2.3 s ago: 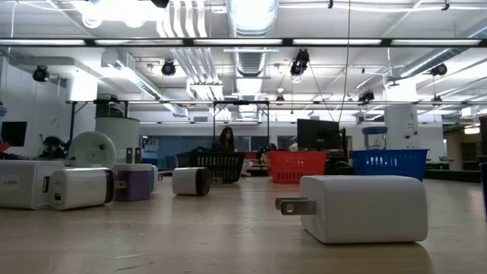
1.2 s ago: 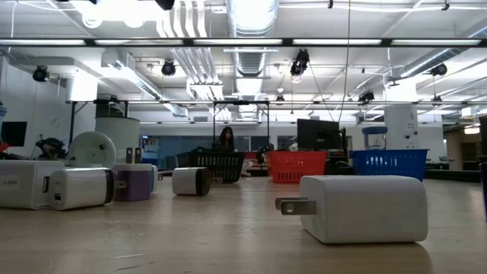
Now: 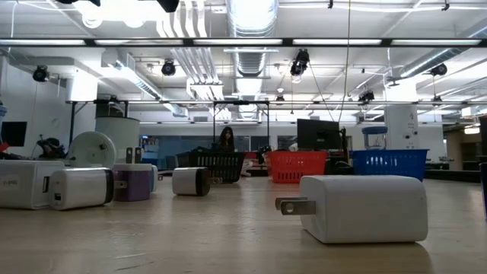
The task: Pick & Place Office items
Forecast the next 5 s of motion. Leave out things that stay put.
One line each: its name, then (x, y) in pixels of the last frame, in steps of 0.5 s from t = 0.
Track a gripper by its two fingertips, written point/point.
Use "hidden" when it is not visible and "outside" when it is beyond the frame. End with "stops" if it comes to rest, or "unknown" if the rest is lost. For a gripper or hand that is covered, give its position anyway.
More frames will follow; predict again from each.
purple-capped hourglass: hidden hidden hidden hidden hidden (320, 3) (339, 13) (358, 22) (388, 49) (409, 72) (396, 93)
robot's left gripper: outside outside (163, 5)/outside (135, 6)/(134, 6) (126, 47)/(126, 47) (124, 52)/(124, 52) (124, 50)/(123, 50) stops
robot's right gripper: outside outside outside outside outside outside outside outside/(377, 7) (406, 21)/(401, 34) (419, 49)/(418, 59) (400, 74)/(402, 79)

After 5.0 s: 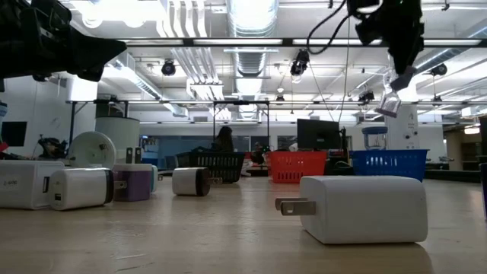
purple-capped hourglass: (396, 93) (379, 116) (373, 130) (368, 141) (367, 145) (366, 148) (366, 151) stops
robot's right gripper: (400, 74)/(402, 79) (382, 98)/(381, 103) (375, 117)/(374, 122) (370, 133)/(369, 138) (369, 140)/(367, 144) (368, 141)/(365, 145) (363, 143)/(361, 148) (363, 139)/(360, 144) (346, 129)/(344, 135) (275, 50)/(274, 62) outside

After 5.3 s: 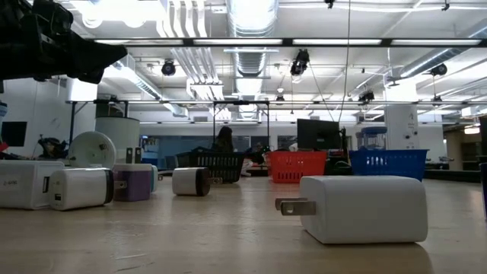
robot's right gripper: outside (333, 5)/(333, 5) (348, 29)/(348, 29) (366, 33)/(366, 33) (368, 42)/(368, 42) (367, 43)/(367, 43) (365, 44)/(365, 44) (366, 44)/(366, 45) (339, 29)/(339, 29) (332, 45)/(327, 48) (335, 71)/(305, 81)

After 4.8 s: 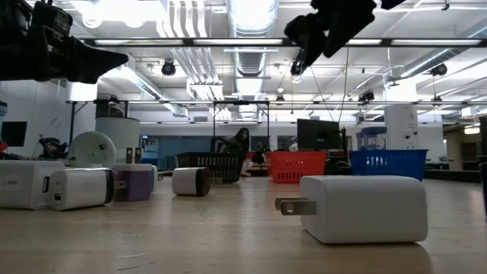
flat white charger: hidden hidden hidden hidden hidden hidden (312, 125) (295, 37) hidden hidden (376, 20)
robot's right gripper: (327, 55)/(308, 63) (350, 109)/(306, 117) (361, 165)/(311, 167) (359, 182)/(311, 180) (361, 194)/(314, 192) (353, 184)/(315, 183) (336, 135)/(301, 138) (315, 0)/(285, 18) outside outside/(355, 1) (376, 11)/(362, 26)

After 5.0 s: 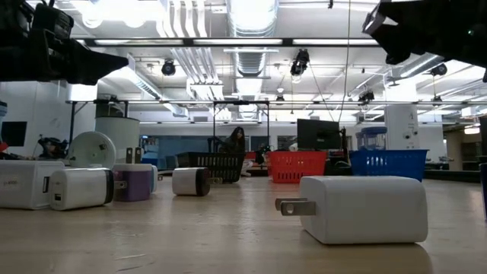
flat white charger: (376, 20) (371, 30) (374, 45) (373, 48) (360, 50) (341, 51) (319, 57) (303, 83) (298, 119) hidden hidden
robot's right gripper: (376, 11)/(362, 26) (372, 23)/(359, 38) (372, 41)/(362, 53) (371, 45)/(361, 56) (370, 45)/(361, 57) (341, 53)/(340, 63) (314, 54)/(313, 60) (303, 87)/(298, 87) (303, 132)/(295, 131) (299, 161)/(297, 160) (300, 173)/(298, 171)

